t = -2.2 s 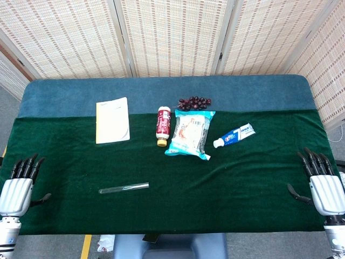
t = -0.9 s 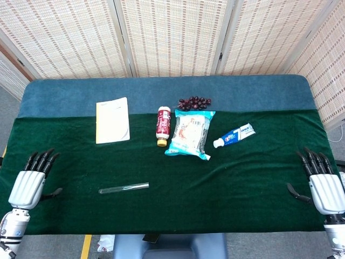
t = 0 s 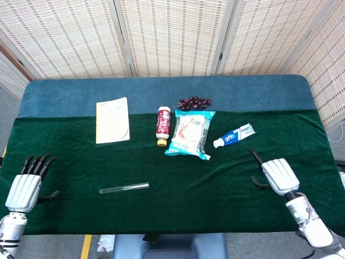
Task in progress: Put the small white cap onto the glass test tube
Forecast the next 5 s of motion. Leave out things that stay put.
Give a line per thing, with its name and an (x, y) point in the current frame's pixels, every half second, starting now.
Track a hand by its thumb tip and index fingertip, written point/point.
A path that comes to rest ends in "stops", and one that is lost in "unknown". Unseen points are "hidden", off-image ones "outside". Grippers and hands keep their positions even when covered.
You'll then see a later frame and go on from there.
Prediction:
small white cap: (208, 157) (208, 157) (208, 157) (208, 158) (211, 159) (211, 160) (212, 161) (213, 163) (214, 164) (216, 167) (220, 169)
left robot hand: (59, 192)/(56, 158) (59, 194)/(57, 161) (59, 195)/(58, 162) (59, 195)/(58, 162) (60, 195)/(58, 162) (59, 196)/(56, 163) (59, 196)/(56, 163) (59, 197)/(56, 164) stops
right robot hand: (252, 176)/(250, 149) (232, 172)/(224, 155) (222, 170)/(212, 156) (222, 171)/(210, 157) (235, 178)/(224, 162) (225, 173)/(216, 157) (222, 172)/(211, 159) (226, 173)/(216, 159) (226, 173)/(217, 160) (223, 177)/(215, 164) (231, 182)/(220, 168)

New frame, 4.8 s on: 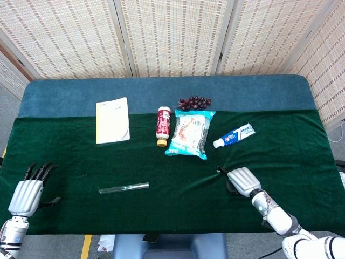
small white cap: (219, 169) (220, 169) (219, 169) (219, 169) (219, 169) (219, 169) (219, 169) (219, 169) (219, 169) (221, 167) (228, 164)
left robot hand: (60, 198)/(58, 166) (60, 198)/(58, 165) (61, 197)/(59, 164) (62, 197)/(60, 164) (63, 199)/(62, 166) (63, 199)/(62, 166) (63, 199)/(61, 166) (63, 199)/(61, 166) (62, 199)/(60, 165) (66, 196)/(65, 165) (82, 192)/(86, 166)
right robot hand: (228, 182)/(218, 168) (231, 181)/(220, 167) (229, 180)/(222, 164) (227, 181)/(228, 157) (223, 178)/(223, 156) (221, 175)/(218, 158) (220, 173)/(216, 158) (220, 172)/(215, 160) (220, 172)/(215, 161) (222, 170)/(218, 159) (229, 167)/(224, 156)

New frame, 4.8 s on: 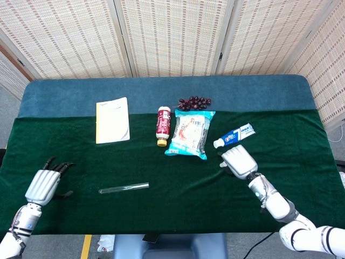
small white cap: (224, 164) (234, 163) (238, 164) (240, 164) (242, 164) (243, 163) (244, 163) (238, 163) (222, 166) (190, 172) (172, 175)
glass test tube: (124, 188) (124, 188) (124, 188) (123, 184) (123, 182) (123, 181) (123, 182) (123, 180) (125, 177) (130, 177) (134, 178)
left robot hand: (72, 192)/(73, 164) (98, 193)/(105, 170) (114, 195)/(123, 173) (111, 191)/(121, 167) (116, 190)/(125, 168) (120, 189)/(127, 171) (121, 187)/(128, 174) (122, 185)/(128, 172) (126, 182)/(130, 169) (135, 181)/(137, 169) (140, 180)/(142, 169)
right robot hand: (225, 168)/(220, 156) (235, 167)/(231, 155) (239, 168)/(235, 156) (241, 167)/(237, 156) (243, 167)/(239, 156) (245, 167)/(241, 155) (245, 167)/(241, 155) (239, 167)/(236, 156) (223, 169)/(220, 159) (192, 175)/(188, 165) (174, 178)/(168, 168)

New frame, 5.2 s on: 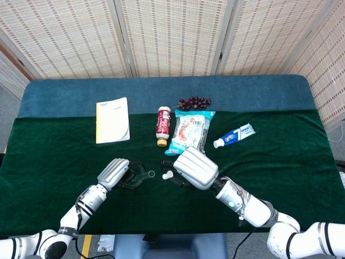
small white cap: (168, 175) (160, 174) (155, 172) (154, 172) (155, 170) (154, 170) (153, 170) (148, 173) (134, 171) (126, 171) (136, 176)
glass test tube: (134, 178) (135, 178) (136, 178) (135, 177) (134, 176) (133, 175) (132, 174) (129, 173) (120, 166) (113, 161) (120, 164)
left robot hand: (141, 181)/(144, 169) (143, 180)/(145, 169) (144, 180)/(146, 169) (144, 179)/(146, 169) (143, 179)/(144, 168) (142, 178)/(143, 168) (141, 178)/(143, 167) (139, 177)/(140, 167) (130, 174)/(133, 162) (117, 171)/(121, 157) (122, 173)/(127, 159)
right robot hand: (171, 178)/(164, 168) (163, 178)/(155, 168) (159, 175)/(150, 165) (157, 175)/(147, 164) (158, 173)/(148, 163) (157, 174)/(146, 163) (156, 174)/(145, 163) (157, 172)/(142, 158) (166, 167)/(150, 147) (195, 155)/(182, 132) (206, 153)/(194, 131)

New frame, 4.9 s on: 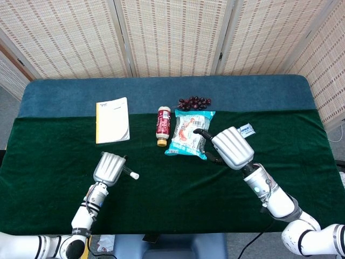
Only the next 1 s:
small white cap: (135, 175) (141, 177) (144, 178)
glass test tube: (119, 164) (123, 166) (125, 167)
right robot hand: (205, 153)/(194, 131) (207, 154)/(196, 133) (213, 154)/(202, 131)

